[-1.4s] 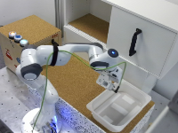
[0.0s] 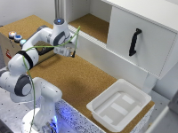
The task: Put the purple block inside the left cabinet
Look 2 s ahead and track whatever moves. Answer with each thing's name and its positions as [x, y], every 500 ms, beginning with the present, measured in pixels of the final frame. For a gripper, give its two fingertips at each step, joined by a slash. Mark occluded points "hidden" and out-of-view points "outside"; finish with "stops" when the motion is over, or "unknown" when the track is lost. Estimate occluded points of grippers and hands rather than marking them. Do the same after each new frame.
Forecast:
gripper: [70, 48]/[67, 47] [64, 38]/[61, 37] [67, 31]/[64, 29] [73, 28]/[70, 26] [80, 26]/[78, 25]

